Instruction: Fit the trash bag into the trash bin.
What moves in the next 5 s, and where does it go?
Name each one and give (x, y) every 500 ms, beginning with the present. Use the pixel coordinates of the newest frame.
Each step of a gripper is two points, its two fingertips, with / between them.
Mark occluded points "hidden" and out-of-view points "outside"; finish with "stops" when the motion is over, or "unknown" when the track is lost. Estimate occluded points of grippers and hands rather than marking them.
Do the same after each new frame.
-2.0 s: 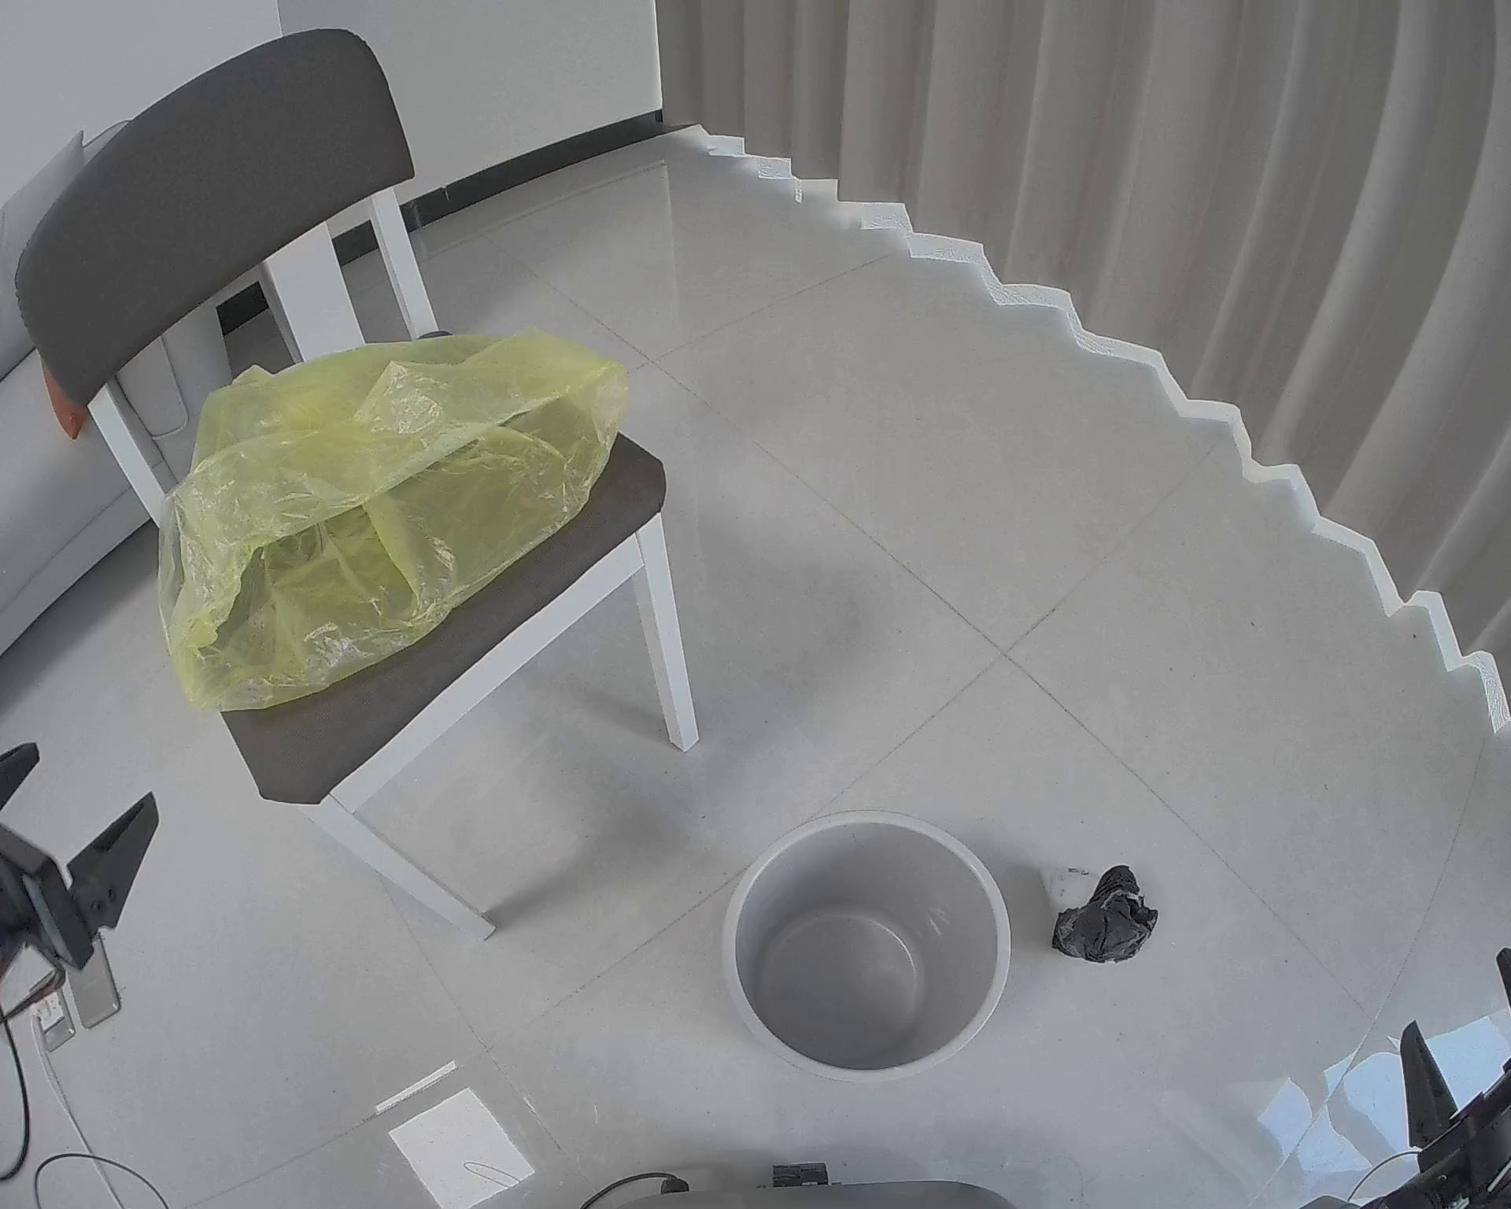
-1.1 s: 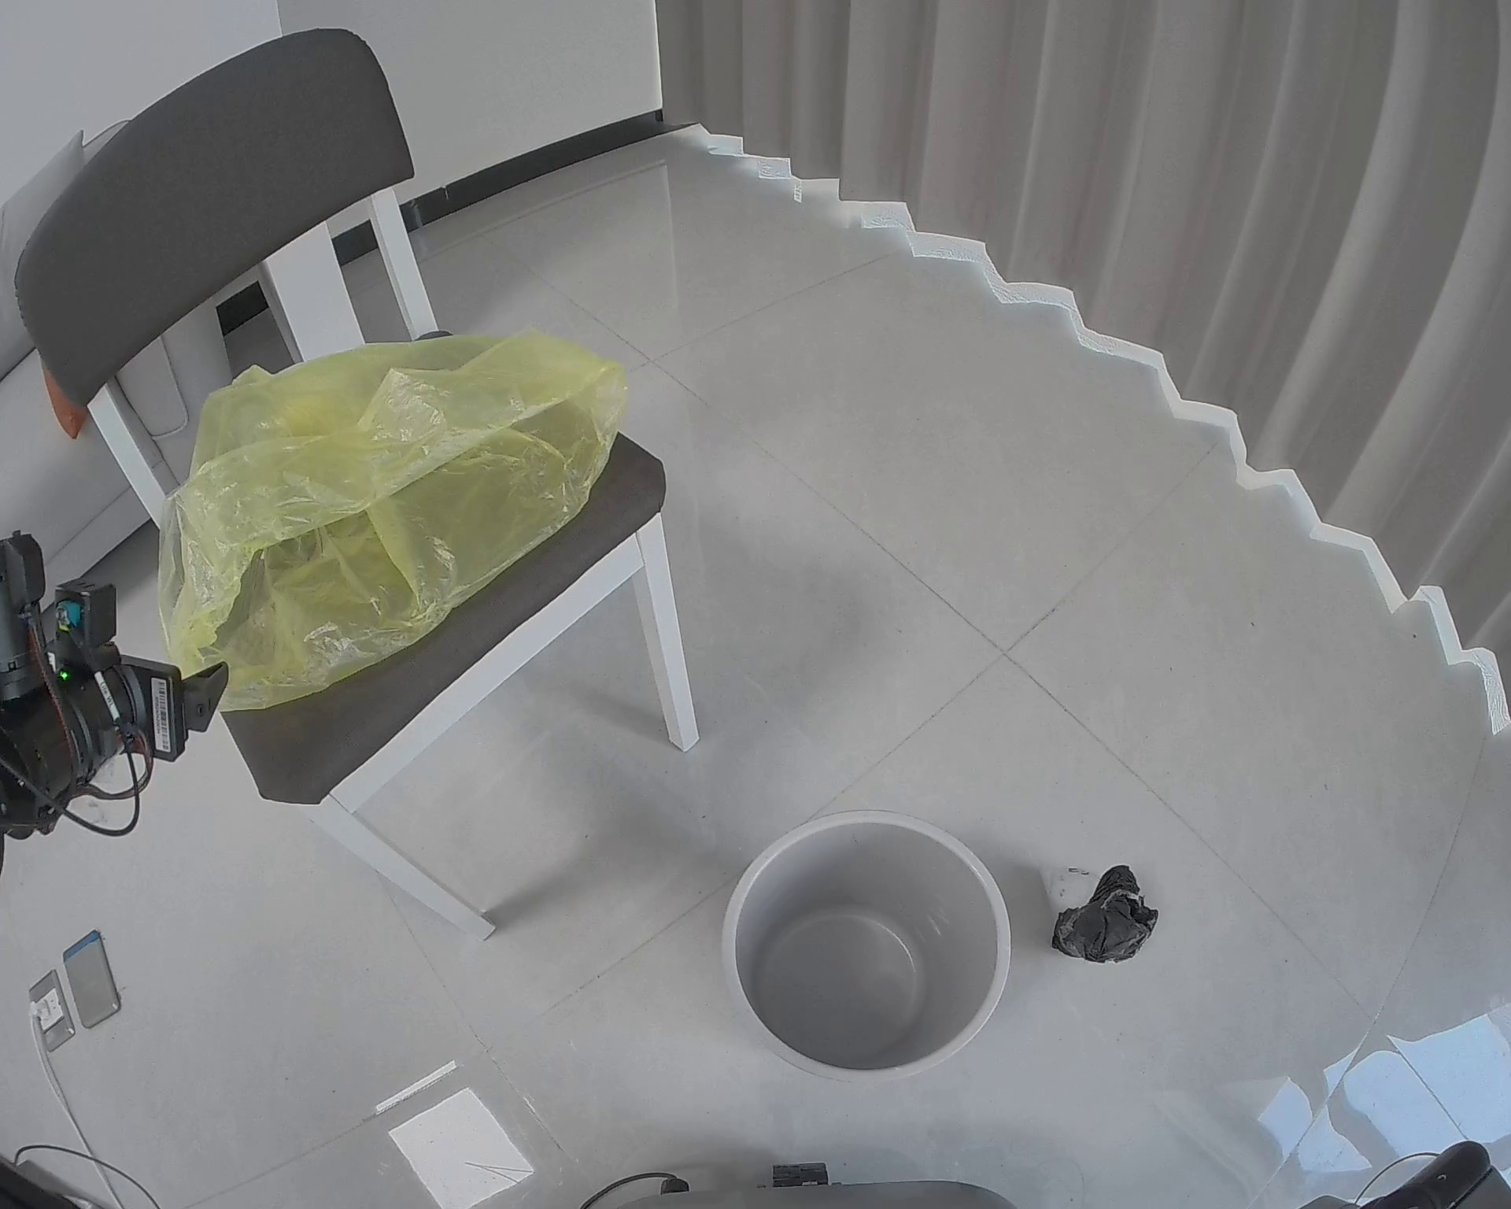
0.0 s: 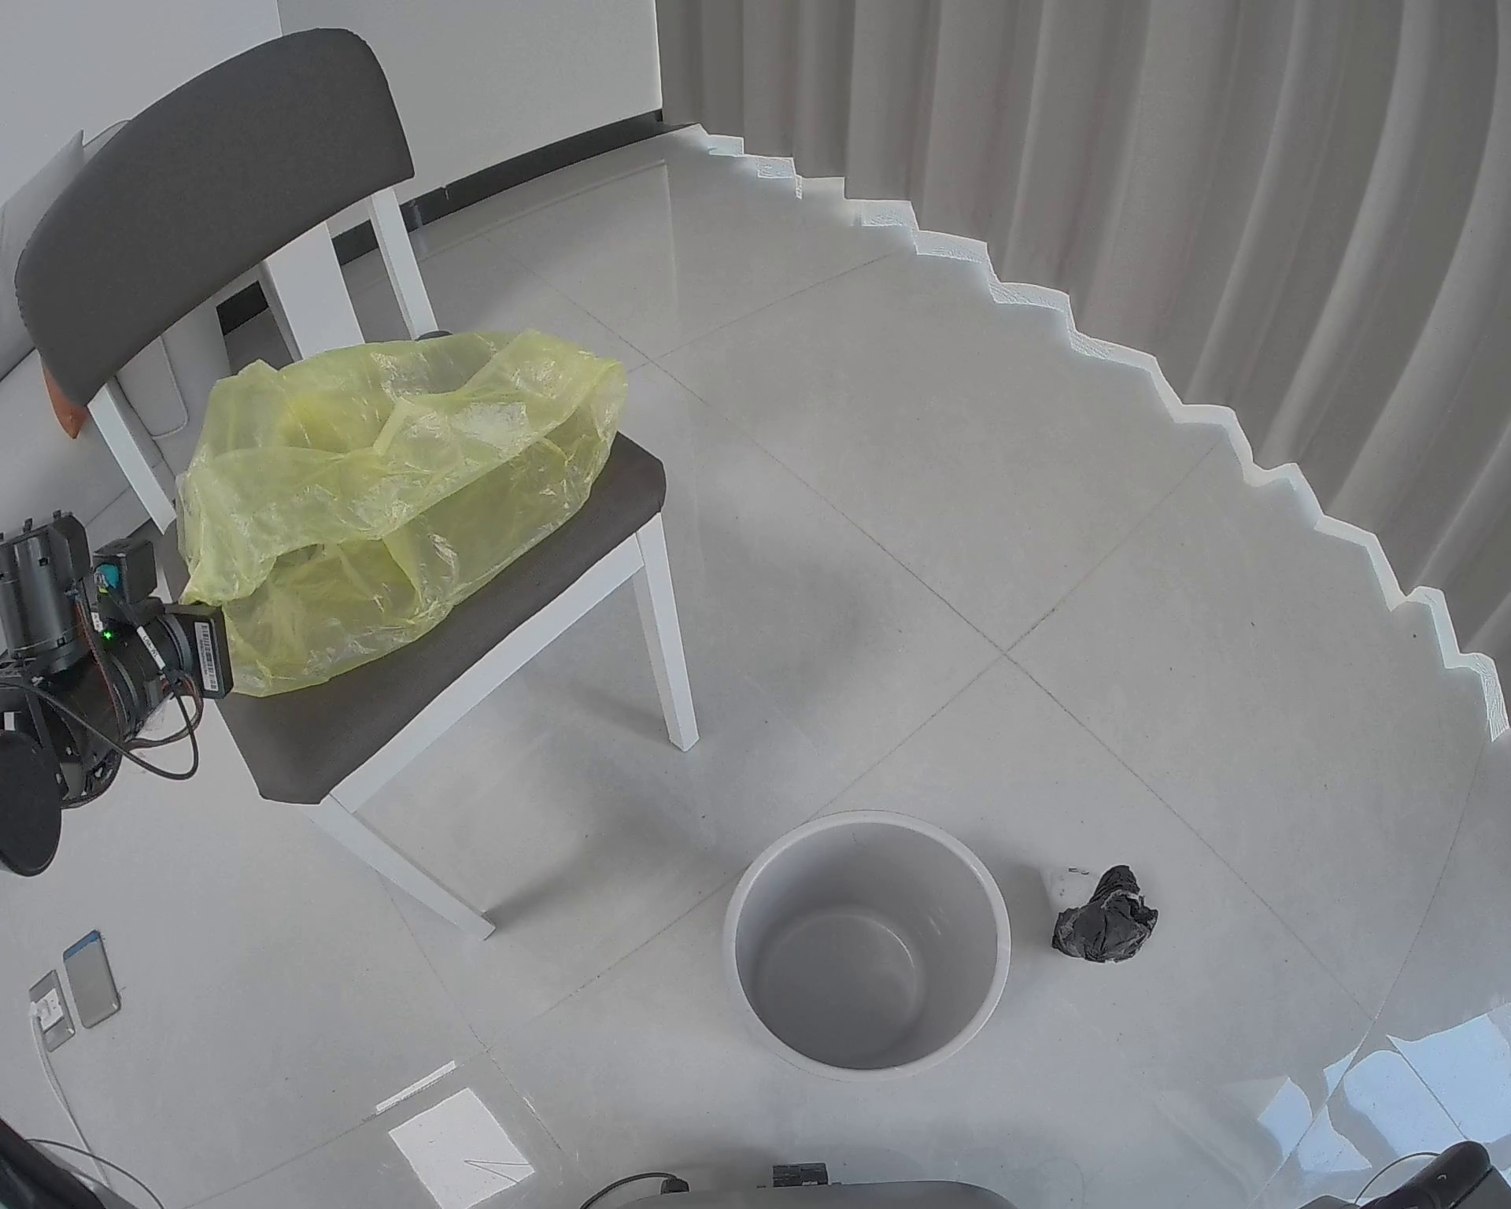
yellow plastic trash bag: (385, 491) (419, 448) (449, 427) (586, 541) (652, 524) (728, 602) (758, 636) (747, 623) (720, 622) (711, 620) (711, 602)
robot's left gripper: (216, 603)/(222, 604) (313, 556)/(319, 560) (283, 394)/(287, 406) (378, 402)/(380, 419) (474, 438)/(476, 459) (557, 545)/(559, 571) (556, 491)/(559, 517) (459, 401)/(462, 423) (418, 337)/(421, 357) (405, 316)/(407, 335) (413, 294)/(415, 313)
robot's right gripper: outside outside (1453, 503)/(1502, 508) (1313, 446)/(1383, 456) (1198, 459)/(1279, 464) (1082, 377)/(1173, 399) (1056, 527)/(1149, 524) (1159, 627)/(1239, 598) (1239, 664)/(1303, 618) (1231, 795)/(1290, 710) (1153, 837)/(1223, 740)

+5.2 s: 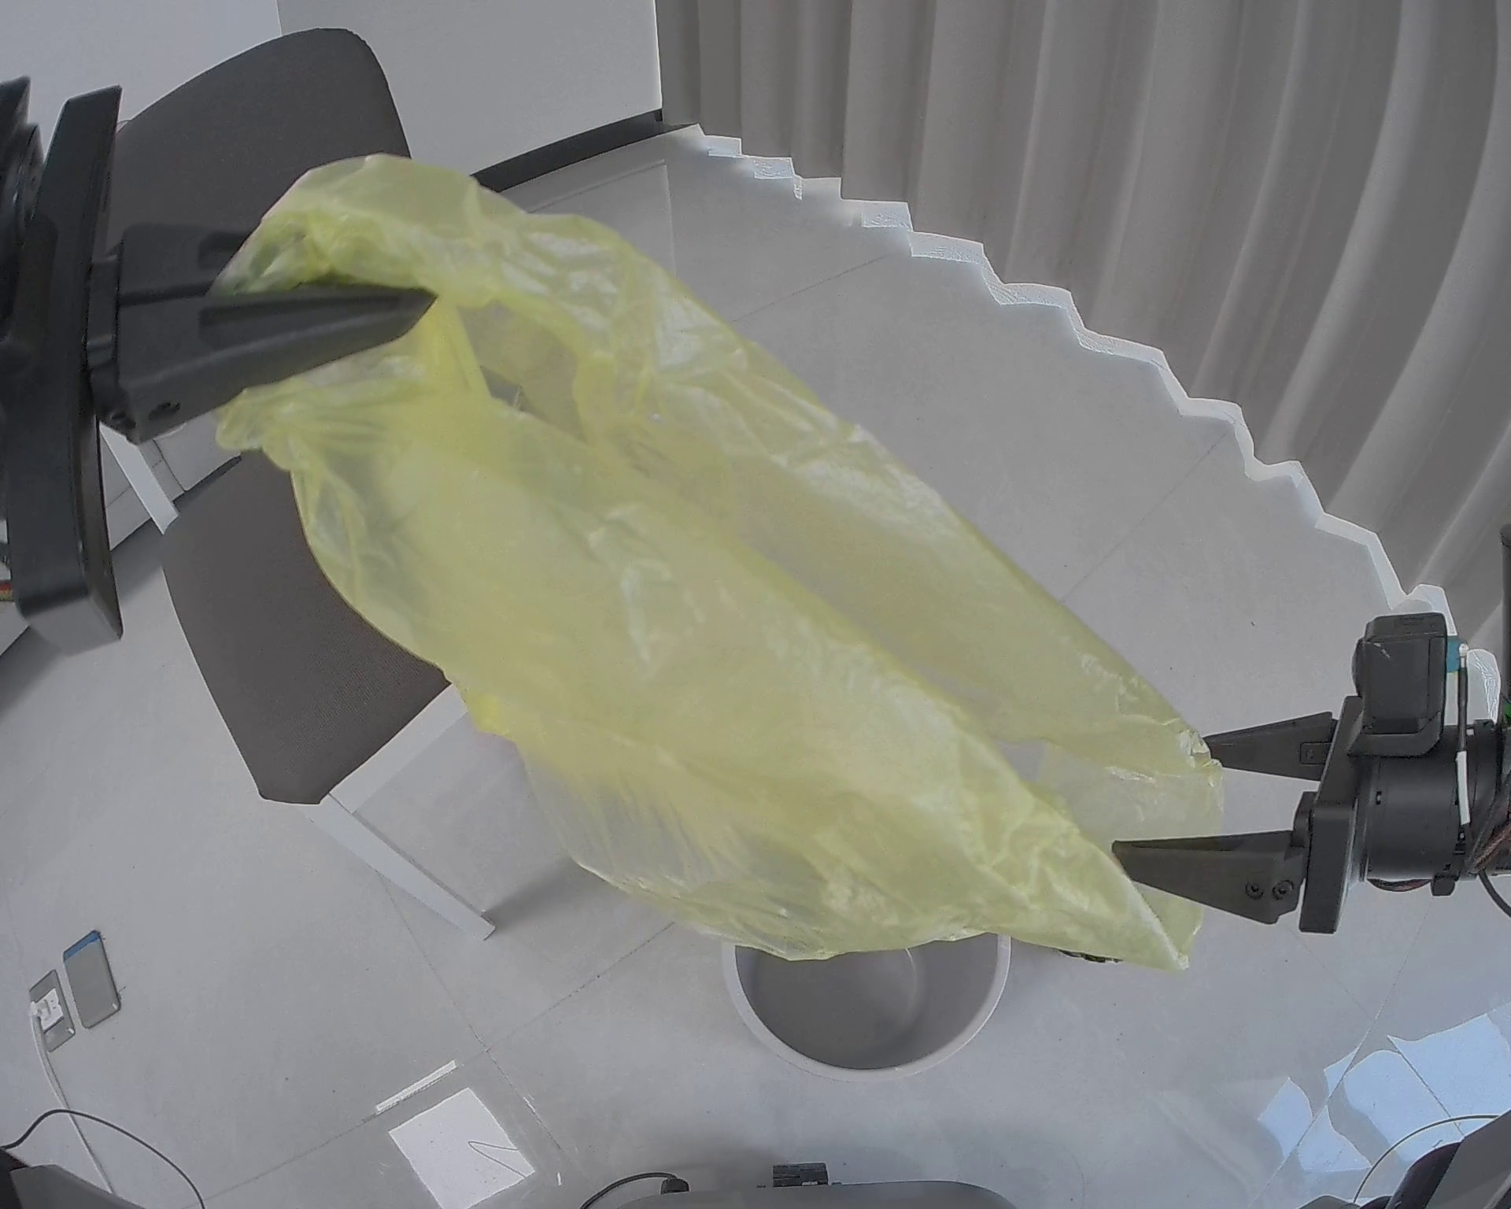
yellow plastic trash bag: (711, 595) (754, 601) (797, 607) (849, 700) (895, 847) (909, 929) (904, 970) (902, 1032) stops
robot's left gripper: (422, 286)/(425, 305) (463, 211)/(467, 229) (560, 235)/(569, 242) (637, 550)/(645, 557) (707, 815)/(715, 820) (751, 911)/(757, 915) (743, 1005)/(749, 1009) (744, 1066)/(750, 1070) (734, 1074)/(740, 1078) (732, 1030)/(738, 1033) (715, 1055)/(721, 1058)
robot's right gripper: (1120, 844)/(1196, 751) (1147, 757)/(1151, 754) (1147, 700)/(1151, 697) (1121, 715)/(1125, 713) (1106, 829)/(1110, 827) (1091, 859)/(1095, 857) (1068, 900)/(1072, 898) (1089, 958)/(1092, 955) (1097, 958)/(1102, 956) (1068, 926)/(1072, 924) (1086, 953)/(1090, 951)

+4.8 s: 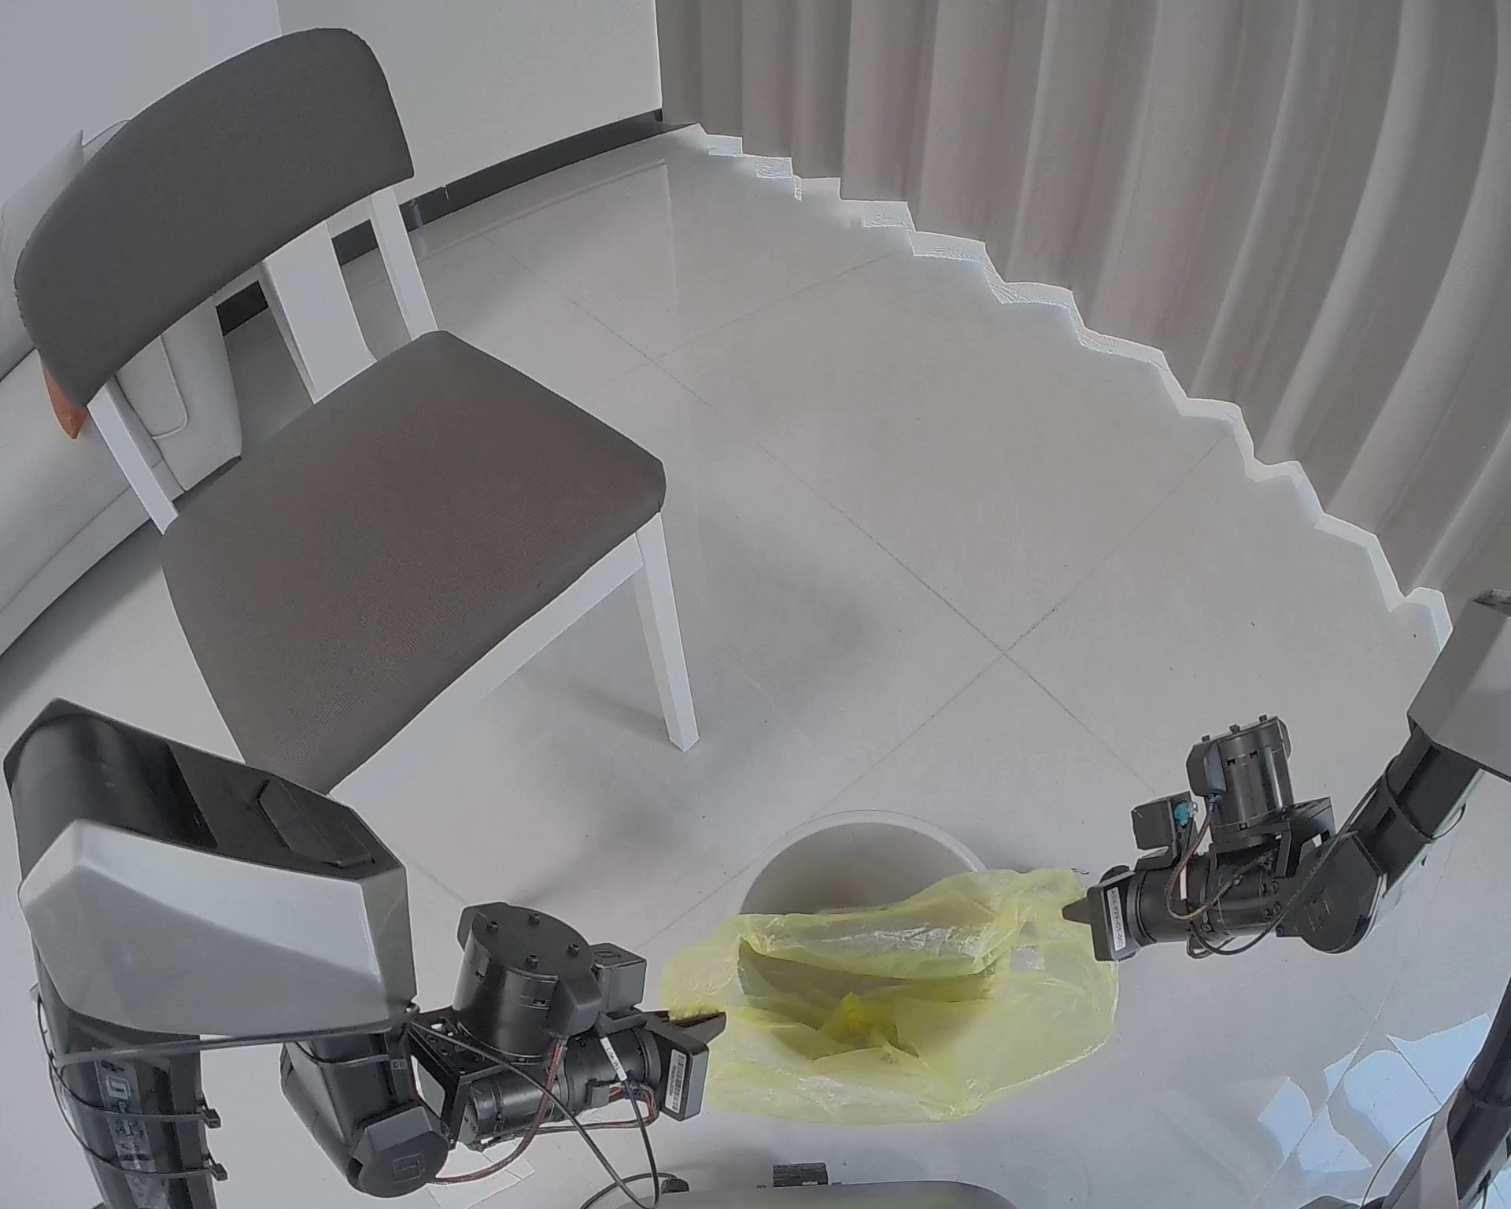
yellow plastic trash bag: (895, 996) (899, 1060) (902, 1070) (890, 992) (902, 1065) (905, 1055) (894, 1014) (874, 963) (879, 952) (869, 940) (868, 946)
robot's left gripper: (716, 1023)/(722, 1025) (733, 1099)/(738, 1102) (729, 1125)/(734, 1129) (707, 1026)/(712, 1029) (730, 1137)/(736, 1140) (738, 1158)/(744, 1161) (713, 1054)/(718, 1055) (650, 1032)/(655, 1033) (693, 946)/(698, 947) (670, 937)/(675, 938) (682, 941)/(687, 942)
robot's right gripper: (1067, 911)/(1071, 909) (1117, 995)/(1121, 993) (1111, 976)/(1115, 974) (1078, 891)/(1082, 889) (1140, 1001)/(1144, 999) (1145, 995)/(1149, 993) (1099, 901)/(1103, 900) (1069, 903)/(1072, 902) (1098, 878)/(1102, 877) (1068, 858)/(1071, 857) (1083, 885)/(1159, 862)

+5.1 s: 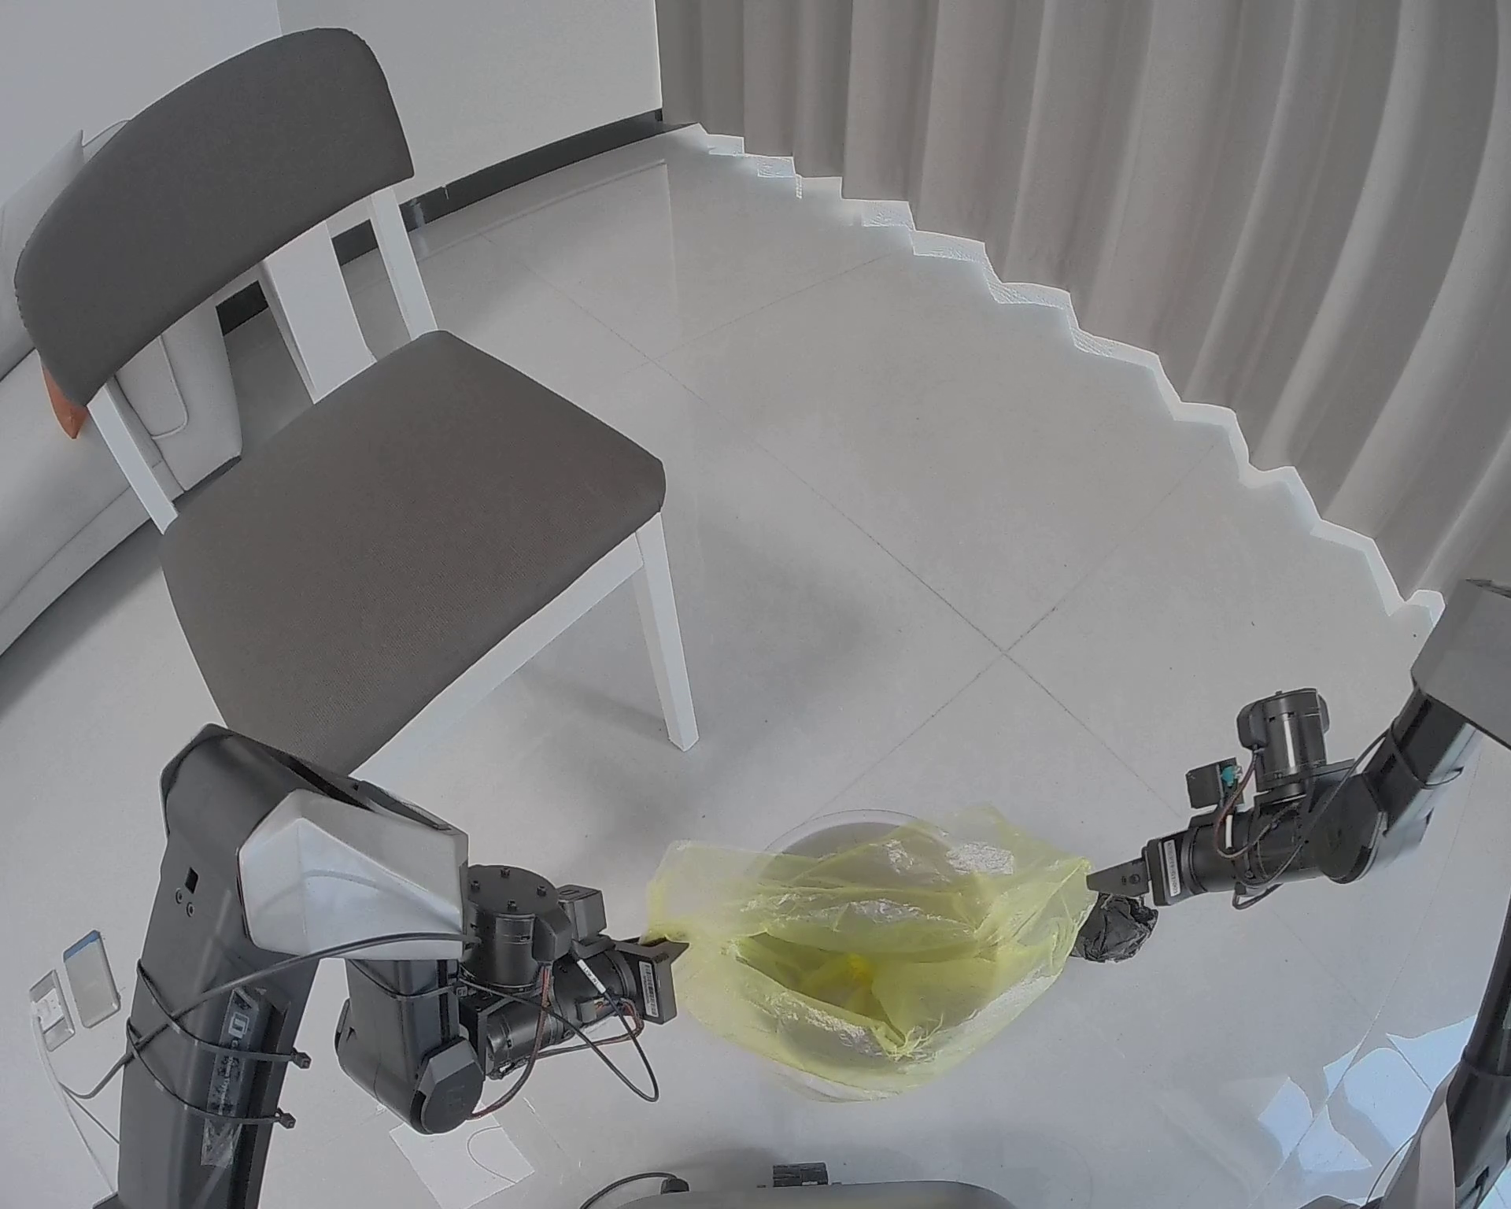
robot's left gripper: (681, 942)/(686, 944) (630, 953)/(724, 977) (596, 947)/(696, 978) (606, 937)/(708, 970) (601, 934)/(703, 967) (595, 941)/(698, 973) (592, 945)/(697, 977) (588, 948)/(692, 980) (588, 952)/(692, 983) (599, 936)/(704, 964) (641, 912)/(742, 939)
robot's right gripper: (1092, 877)/(1169, 855) (1028, 875)/(1112, 827) (918, 899)/(999, 815) (853, 936)/(923, 841) (855, 936)/(892, 883) (864, 859)/(867, 855) (837, 791)/(840, 785) (836, 735)/(839, 730) (804, 802)/(854, 730) (885, 800)/(958, 720) (1089, 854)/(1159, 810)

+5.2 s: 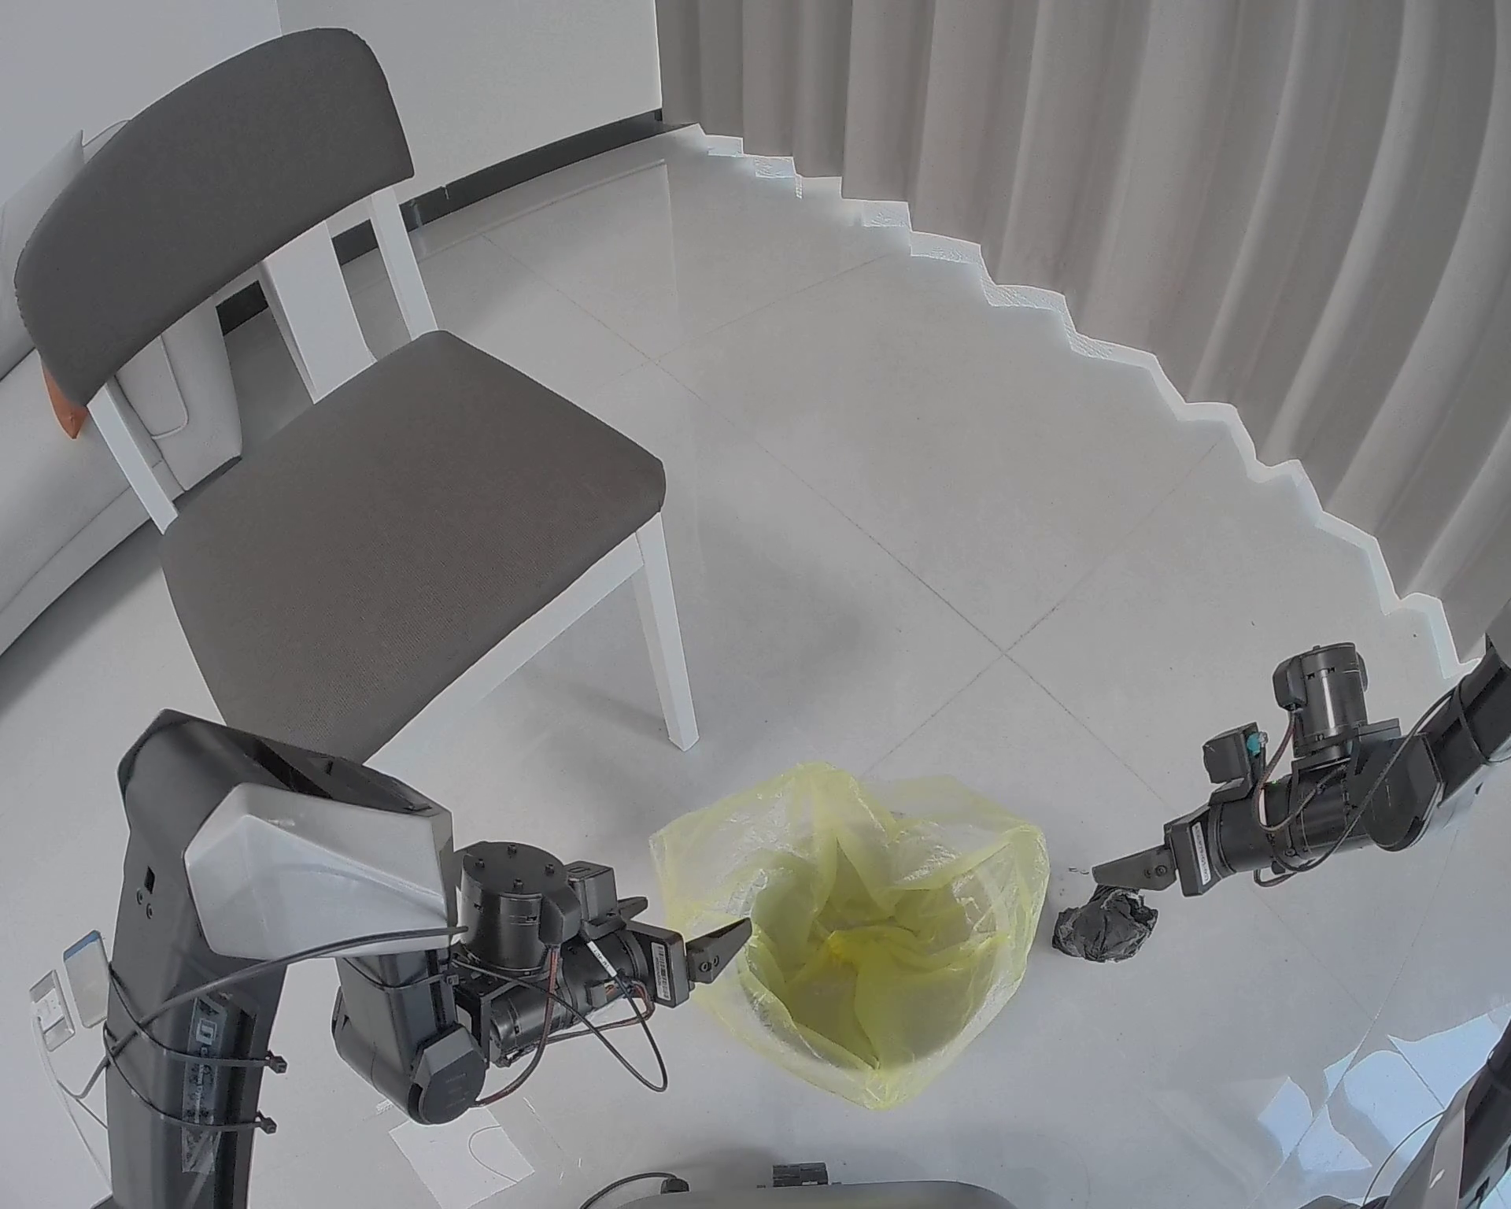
yellow plastic trash bag: (857, 923) (857, 923) (860, 922) (863, 922) (868, 923) (869, 952) stops
robot's left gripper: (649, 907)/(747, 932) (653, 901)/(749, 920) (657, 903)/(753, 921) (672, 919)/(728, 929) (698, 951)/(703, 952) (705, 949)/(710, 949) (692, 955)/(697, 956) (692, 933)/(696, 935) (680, 918)/(685, 921) (661, 930)/(689, 945) (619, 915)/(710, 957)
robot's right gripper: (1097, 872)/(1165, 832) (1037, 866)/(1106, 828) (1041, 860)/(1055, 852) (1049, 865)/(1052, 863) (1047, 856)/(1050, 855) (1035, 902)/(1038, 901) (1034, 900)/(1037, 898) (1048, 895)/(1051, 894) (1058, 891)/(1061, 889) (1036, 919)/(1097, 882) (1070, 892)/(1134, 848)

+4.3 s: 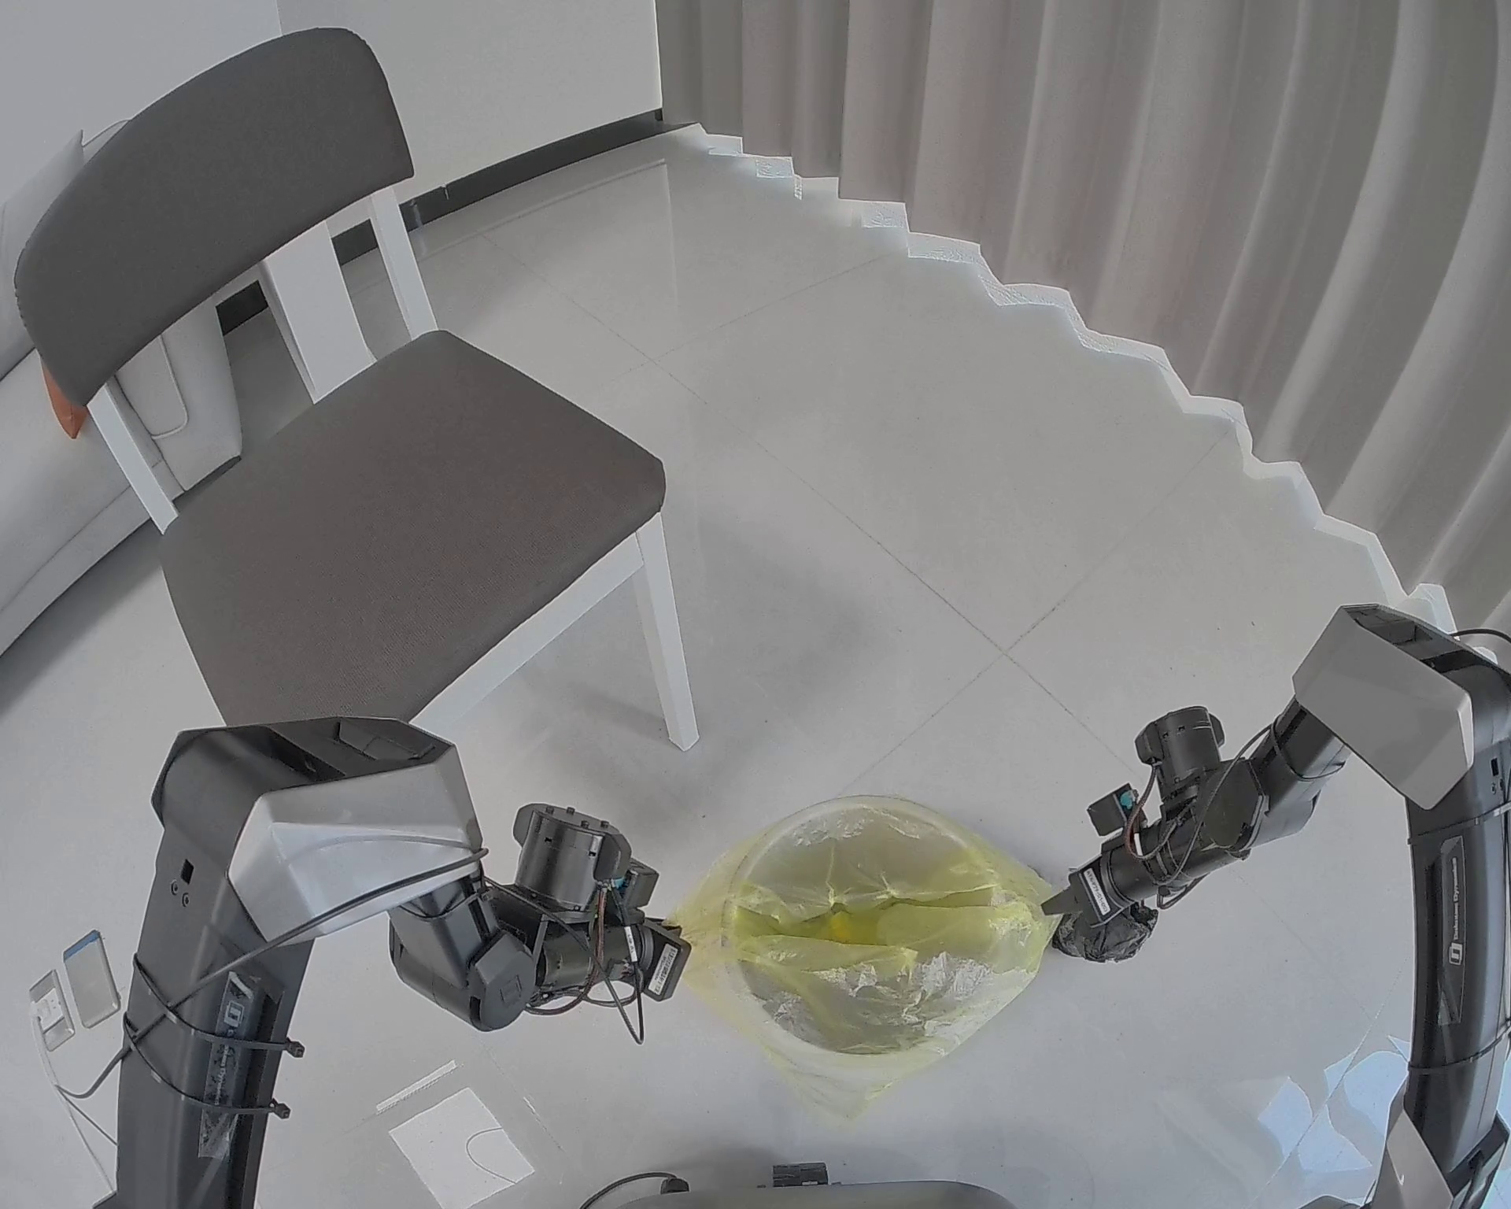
robot's left gripper: (673, 932)/(678, 935) (630, 917)/(720, 960) (600, 899)/(693, 941) (588, 871)/(687, 910) (583, 871)/(683, 910) (583, 870)/(683, 910) (592, 884)/(690, 925) (592, 883)/(691, 922) (585, 877)/(684, 914) stops
robot's right gripper: (1046, 907)/(1073, 890) (1068, 901)/(1132, 862) (984, 893)/(1053, 822) (863, 978)/(927, 885) (847, 1018)/(904, 932) (880, 1050)/(882, 1045) (879, 1079)/(881, 1075) (859, 1135)/(903, 1040) (843, 1039)/(899, 929) (858, 967)/(906, 857) (855, 950)/(891, 868)

